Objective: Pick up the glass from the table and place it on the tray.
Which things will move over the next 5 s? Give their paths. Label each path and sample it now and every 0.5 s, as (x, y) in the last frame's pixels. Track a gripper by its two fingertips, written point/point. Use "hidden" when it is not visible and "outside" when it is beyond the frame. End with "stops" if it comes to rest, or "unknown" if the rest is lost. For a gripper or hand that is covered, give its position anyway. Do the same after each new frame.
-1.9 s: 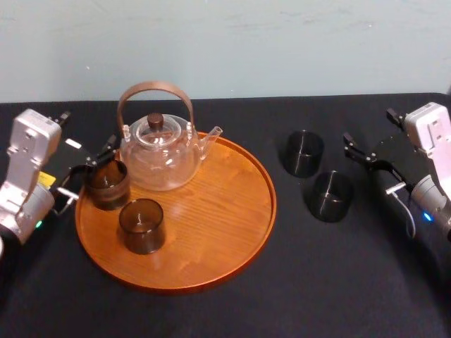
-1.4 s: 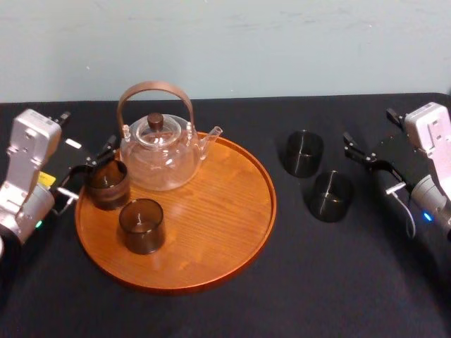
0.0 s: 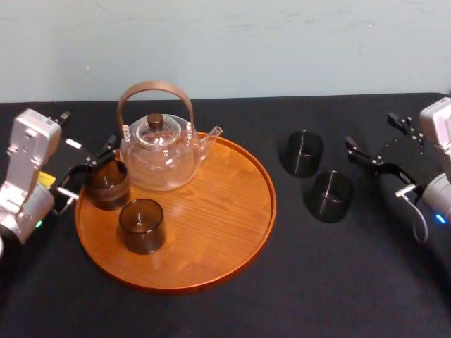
smoky brown glass: (331, 196) (331, 196) (331, 196) (331, 196) (331, 196) (331, 196) (332, 196) (332, 196) (332, 196) (333, 195) (331, 187)
robot's right gripper: (350, 138)/(389, 118) (358, 160)/(394, 136) (360, 194)/(391, 165) (358, 215)/(387, 185) (349, 213)/(377, 188) (338, 207)/(366, 184) (327, 203)/(355, 180) (320, 198)/(347, 176) (318, 199)/(345, 176) (319, 197)/(344, 177) (319, 192)/(344, 171)

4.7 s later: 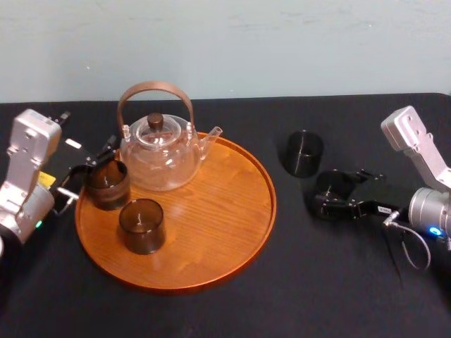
smoky brown glass: (333, 195) (330, 182) (287, 184) (248, 189) (225, 213) (223, 218) (222, 223) (221, 227) stops
robot's right gripper: (320, 197)/(344, 177) (315, 187)/(339, 164) (278, 181)/(299, 153) (234, 197)/(253, 165) (213, 222)/(229, 188) (208, 233)/(224, 199) (209, 236)/(225, 203) (208, 237)/(226, 202) (208, 238)/(227, 201) (215, 239)/(233, 201) (242, 235)/(258, 196)

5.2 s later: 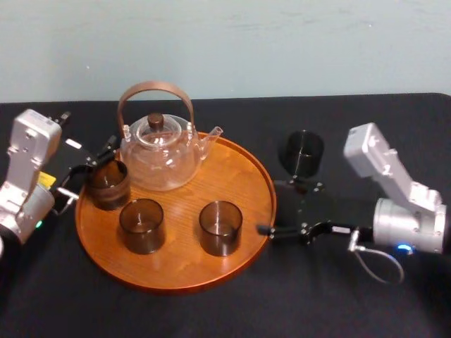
smoky brown glass: (304, 154) (304, 154) (304, 154) (304, 154) (304, 154) (304, 154) (303, 154) (302, 154) (302, 154) (302, 150) (288, 148)
robot's right gripper: (256, 226)/(274, 187) (290, 187)/(316, 157) (319, 165)/(351, 144) (320, 165)/(352, 147) (310, 162)/(342, 144) (301, 158)/(332, 140) (291, 155)/(322, 137) (288, 154)/(319, 136) (290, 153)/(317, 136) (290, 152)/(318, 136) (287, 135)/(315, 116)

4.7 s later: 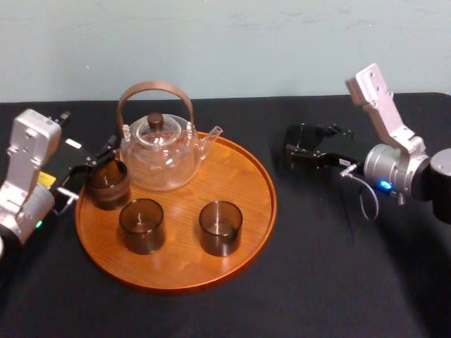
smoky brown glass: (302, 147) (279, 149) (255, 151) (238, 160) (233, 170) (233, 176) (234, 179) stops
robot's right gripper: (290, 147)/(318, 130) (280, 135)/(306, 113) (246, 151)/(268, 125) (228, 164)/(249, 137) (222, 176)/(242, 149) (223, 181)/(243, 154) (225, 183)/(245, 157) (224, 185)/(246, 156) (224, 185)/(246, 156) (230, 187)/(251, 157) (257, 188)/(278, 157)

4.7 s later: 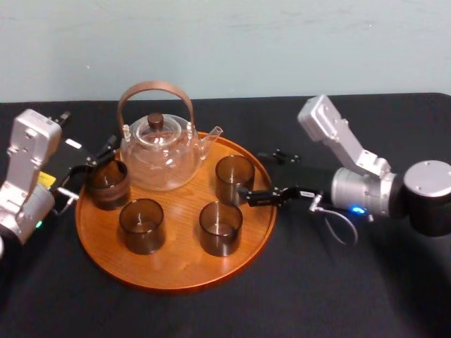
robot's right gripper: (238, 188)/(260, 158) (268, 182)/(291, 151) (304, 144)/(337, 118) (323, 147)/(361, 127) (322, 156)/(360, 137) stops

